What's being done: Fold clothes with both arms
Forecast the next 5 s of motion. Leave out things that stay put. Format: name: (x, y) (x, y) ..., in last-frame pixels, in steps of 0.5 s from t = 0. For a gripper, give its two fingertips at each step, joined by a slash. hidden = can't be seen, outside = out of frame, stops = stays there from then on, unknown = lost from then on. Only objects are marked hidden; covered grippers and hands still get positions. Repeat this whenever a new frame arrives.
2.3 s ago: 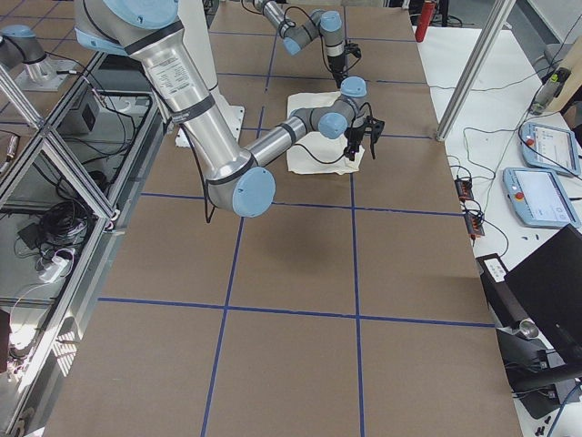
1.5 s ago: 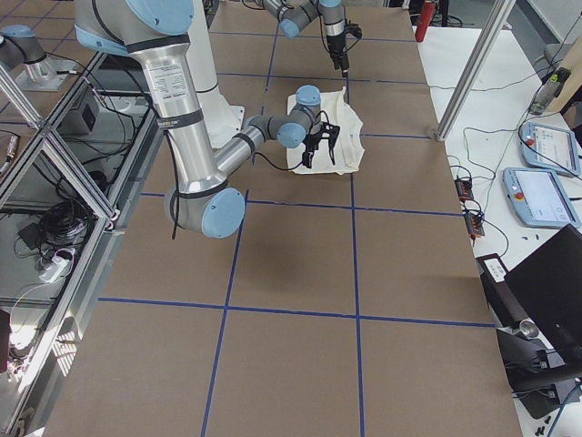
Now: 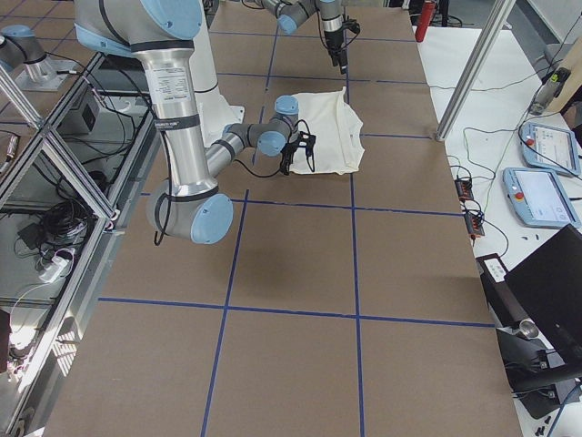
cream cloth garment: (325, 133) (320, 136) (315, 139) (309, 142) (300, 146) (291, 149) stops
robot's left gripper: (336, 66)/(343, 73) (336, 66)/(343, 73) (336, 66)/(343, 73) (336, 66)/(343, 73) (335, 67)/(342, 74) (315, 79)/(323, 86) (283, 97)/(292, 104) (273, 105)/(282, 112) stops
robot's right gripper: (290, 163)/(287, 174) (289, 170)/(289, 170) (280, 166)/(280, 166) (246, 169)/(246, 169) (225, 165)/(224, 170) (245, 144)/(240, 161) (269, 133)/(263, 152) (275, 130)/(269, 150) stops

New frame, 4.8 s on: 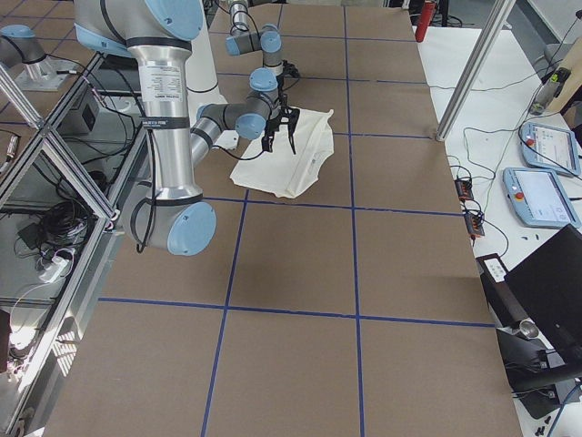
cream cloth garment: (286, 151) (286, 151) (287, 151) (296, 144) (305, 138) (315, 137) (326, 135) (332, 135) stops
robot's left gripper: (275, 106)/(282, 112) (277, 108)/(280, 111) (283, 107)/(283, 107) (311, 96)/(311, 96) (344, 98)/(345, 98) (365, 106)/(366, 106) (376, 112)/(376, 112) (380, 109)/(380, 109) (375, 95)/(381, 101) (360, 75)/(366, 84) (351, 70)/(356, 79)
robot's right gripper: (277, 132)/(270, 151) (277, 132)/(270, 151) (277, 133)/(271, 152) (278, 133)/(272, 152) (281, 136)/(274, 155) (282, 137)/(275, 155) (282, 138)/(276, 156) (286, 138)/(279, 156) (289, 139)/(283, 156) (289, 133)/(285, 150) (282, 134)/(282, 149)

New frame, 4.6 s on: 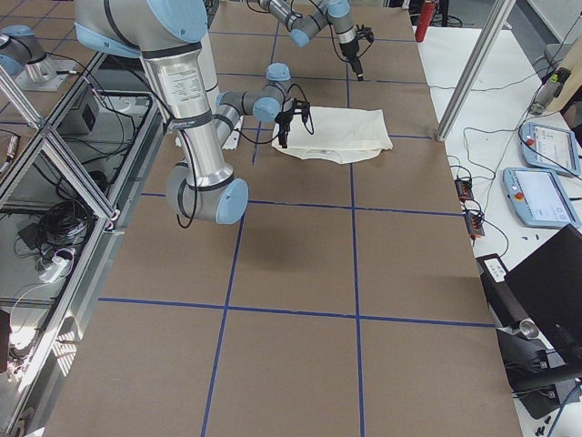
robot's left gripper: (357, 72)/(362, 81) (350, 70)/(355, 79) (349, 71)/(354, 80) (348, 71)/(353, 80) (347, 73)/(352, 82) (343, 77)/(348, 86) (343, 78)/(347, 87) (335, 82)/(340, 90) (300, 93)/(308, 100) (276, 100)/(285, 108) (277, 102)/(286, 110)
robot's right gripper: (288, 132)/(285, 148) (280, 135)/(280, 149) (277, 139)/(279, 152) (277, 142)/(279, 154) (279, 145)/(281, 157) (283, 153)/(285, 165) (283, 153)/(285, 165) (290, 135)/(293, 147) (290, 124)/(293, 138) stops

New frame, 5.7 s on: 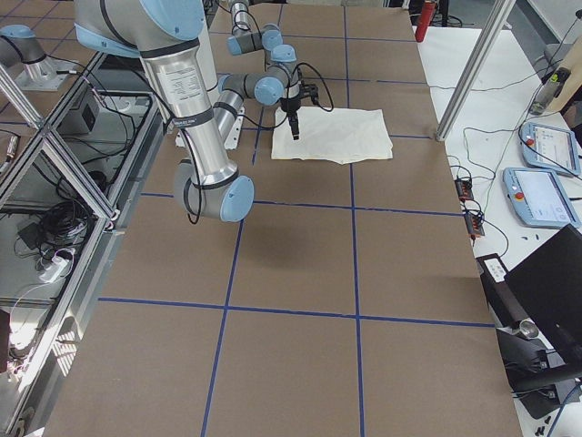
robot's right gripper: (294, 125)/(296, 139) (294, 125)/(297, 140) (295, 125)/(298, 140) (295, 125)/(298, 140) (293, 124)/(293, 139) (283, 122)/(277, 137) (280, 131)/(271, 146) (278, 138)/(268, 151) (278, 141)/(268, 154) stops

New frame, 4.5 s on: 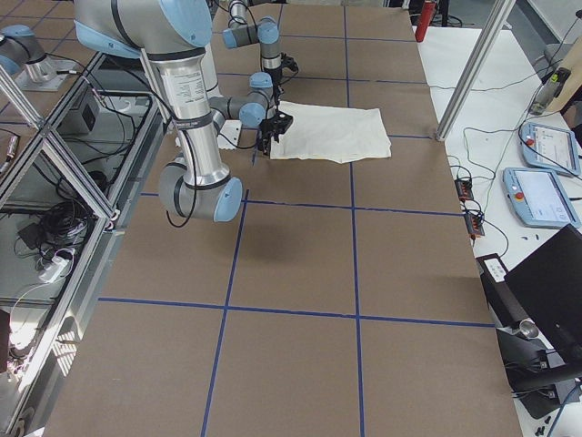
cream cloth garment: (329, 133) (329, 133) (329, 133) (329, 133) (329, 133) (329, 133) (323, 132) (318, 130) (319, 130) (321, 129) (327, 129)
robot's left gripper: (277, 104)/(278, 104) (278, 104)/(278, 104) (278, 104)/(278, 104) (277, 105)/(278, 105) (278, 105)/(278, 105) (278, 105)/(278, 105) (277, 104)/(277, 104) (259, 100)/(259, 100) (255, 94)/(255, 94) (282, 85)/(282, 85) (320, 85)/(320, 85)
robot's right gripper: (276, 142)/(266, 155) (276, 142)/(266, 155) (276, 141)/(266, 154) (275, 143)/(267, 154) (273, 147)/(270, 151) (273, 146)/(273, 146) (273, 141)/(273, 142) (261, 130)/(260, 130) (260, 124)/(259, 125) (290, 122)/(290, 122) (329, 123)/(328, 123)

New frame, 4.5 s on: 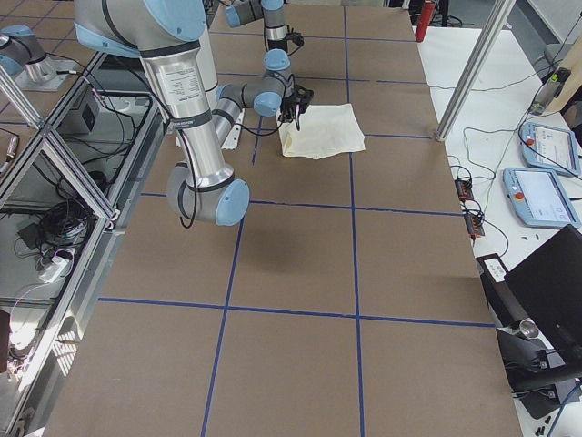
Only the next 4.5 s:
cream cloth garment: (321, 129) (327, 129) (333, 129) stops
robot's left gripper: (282, 85)/(282, 85) (320, 85)/(320, 85) (342, 95)/(342, 95) (348, 97)/(349, 97) (358, 88)/(365, 94) (353, 88)/(360, 94) (331, 98)/(336, 103) (329, 102)/(334, 107) (326, 107)/(330, 111) (322, 110)/(325, 114)
robot's right gripper: (290, 122)/(290, 122) (329, 123)/(328, 123) (348, 133)/(348, 134) (353, 134)/(352, 136) (368, 124)/(358, 139) (371, 123)/(361, 139) (371, 126)/(362, 142) (374, 127)/(364, 143) stops

